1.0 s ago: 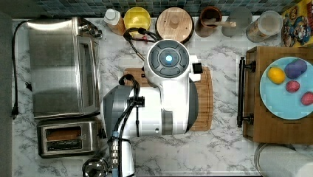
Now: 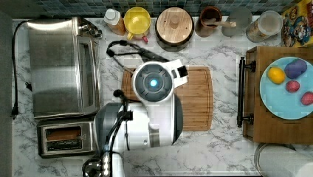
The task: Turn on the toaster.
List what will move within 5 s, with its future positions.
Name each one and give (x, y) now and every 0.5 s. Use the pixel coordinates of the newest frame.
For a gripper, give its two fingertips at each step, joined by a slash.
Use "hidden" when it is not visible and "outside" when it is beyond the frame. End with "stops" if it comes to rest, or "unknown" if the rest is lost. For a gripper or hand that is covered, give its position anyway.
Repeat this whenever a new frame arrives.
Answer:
gripper: (154, 83)/(150, 81) (135, 96)/(130, 95) (125, 104)/(120, 104) (117, 124)/(112, 125) (107, 135)/(102, 136) (105, 136)/(100, 138) (98, 137)/(94, 138) (96, 136)/(92, 136) (106, 132)/(101, 132) (111, 130)/(107, 130) (111, 129)/(107, 129)

